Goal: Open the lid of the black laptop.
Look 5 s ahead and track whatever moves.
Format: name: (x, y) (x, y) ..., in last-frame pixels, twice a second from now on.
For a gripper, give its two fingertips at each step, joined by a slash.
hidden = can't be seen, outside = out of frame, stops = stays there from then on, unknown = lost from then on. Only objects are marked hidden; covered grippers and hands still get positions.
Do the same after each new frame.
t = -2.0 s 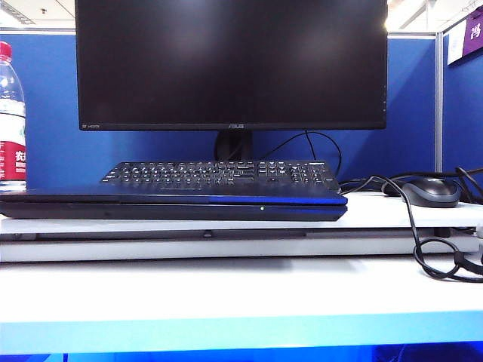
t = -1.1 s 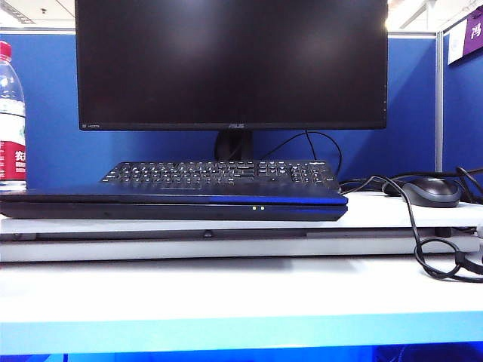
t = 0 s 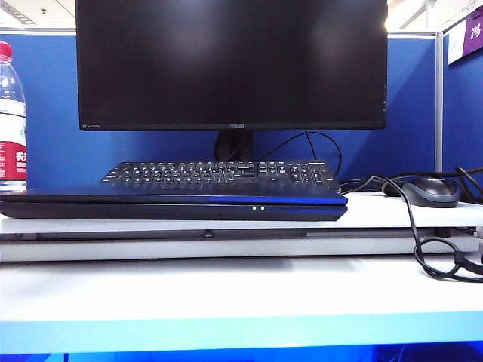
robot's left gripper: outside (33, 49)/(33, 49) (58, 142)/(58, 142) (30, 159)/(30, 159) (34, 166)/(34, 166) (46, 196)/(46, 196) (66, 201)/(66, 201) (70, 229)/(70, 229) (69, 190)/(69, 190) outside (21, 163)/(21, 163)
robot's right gripper: outside (249, 24)/(249, 24) (248, 161)/(249, 161) (276, 211)/(276, 211) (279, 198)/(279, 198) (276, 199)/(276, 199) (276, 200)/(276, 200) (276, 200)/(276, 200) (267, 191)/(267, 191) (224, 154)/(224, 154) (245, 192)/(245, 192)

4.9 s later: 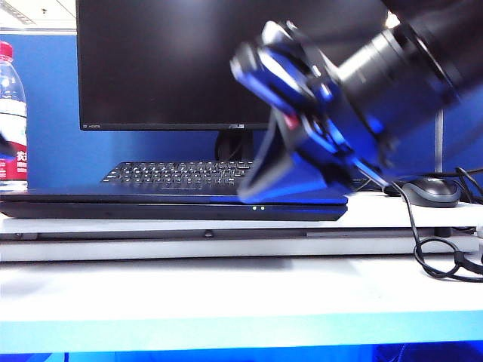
robot's left gripper: (20, 159)/(20, 159) (5, 209)/(5, 209) (6, 199)/(6, 199) (16, 209)/(16, 209) (36, 214)/(36, 214) (41, 208)/(41, 207) (46, 214)/(47, 214) (54, 205)/(54, 205) (55, 211)/(55, 211) (59, 211)/(59, 211) (61, 211)/(61, 211)
robot's right gripper: (240, 197)/(240, 197) (247, 180)/(247, 180) (263, 180)/(263, 180) (265, 185)/(265, 185) stops

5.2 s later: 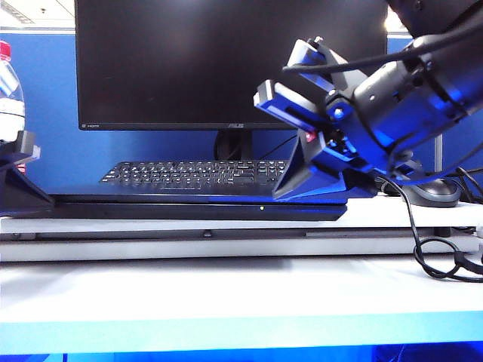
black laptop: (178, 200) (178, 200) (178, 200) (178, 199) (179, 192) (180, 179) (183, 158) (185, 146) (188, 133) (189, 130) (190, 130)
robot's left gripper: (62, 210)/(62, 210) (62, 210)/(62, 210) (62, 210)/(62, 210) (64, 205)/(64, 205) (73, 189)/(73, 189) (80, 167)/(80, 167) (101, 126)/(101, 126) (108, 100)/(108, 100) (113, 66)/(113, 66) (114, 32)/(114, 32) (130, 61)/(130, 61)
robot's right gripper: (272, 197)/(272, 197) (280, 203)/(280, 203) (287, 208)/(288, 208) (280, 201)/(280, 201) (276, 188)/(277, 188) (277, 169)/(277, 170) (273, 123)/(273, 123) (278, 100)/(278, 100) (280, 74)/(280, 74) (277, 59)/(277, 59) (275, 50)/(275, 51)

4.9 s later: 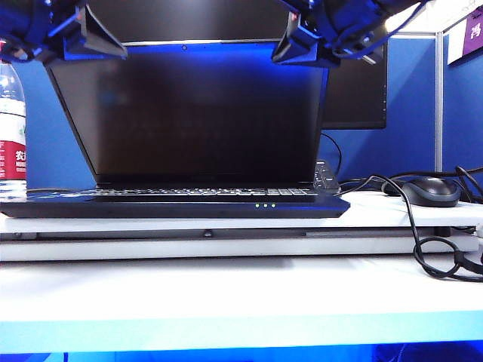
black laptop: (189, 130) (190, 129) (190, 128) (191, 127) (192, 127) (194, 127) (196, 130) (198, 133) (199, 135) stops
robot's left gripper: (131, 57)/(131, 57) (118, 61)/(118, 61) (113, 51)/(113, 51) (122, 46)/(122, 46) (130, 46)/(130, 46) (136, 45)/(136, 45) (118, 47)/(118, 47) (131, 50)/(131, 50) (134, 53)/(134, 53) (142, 57)/(142, 57) outside
robot's right gripper: (276, 55)/(276, 55) (274, 44)/(274, 44) (274, 44)/(274, 44) (278, 36)/(278, 36) (292, 8)/(292, 8) (278, 5)/(278, 5) (272, 27)/(272, 27) (270, 54)/(270, 54) (289, 62)/(289, 62) (283, 59)/(283, 59) outside

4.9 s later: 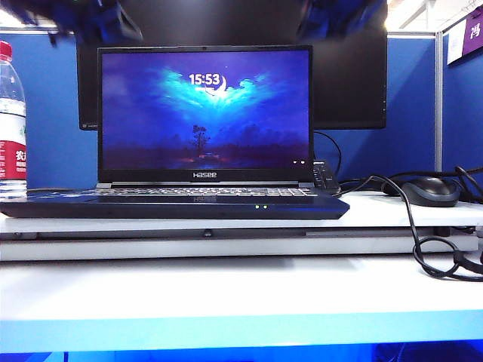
robot's left gripper: (144, 32)/(144, 32) outside outside outside outside outside outside stops
robot's right gripper: (296, 26)/(296, 26) outside outside outside outside outside outside outside outside outside outside

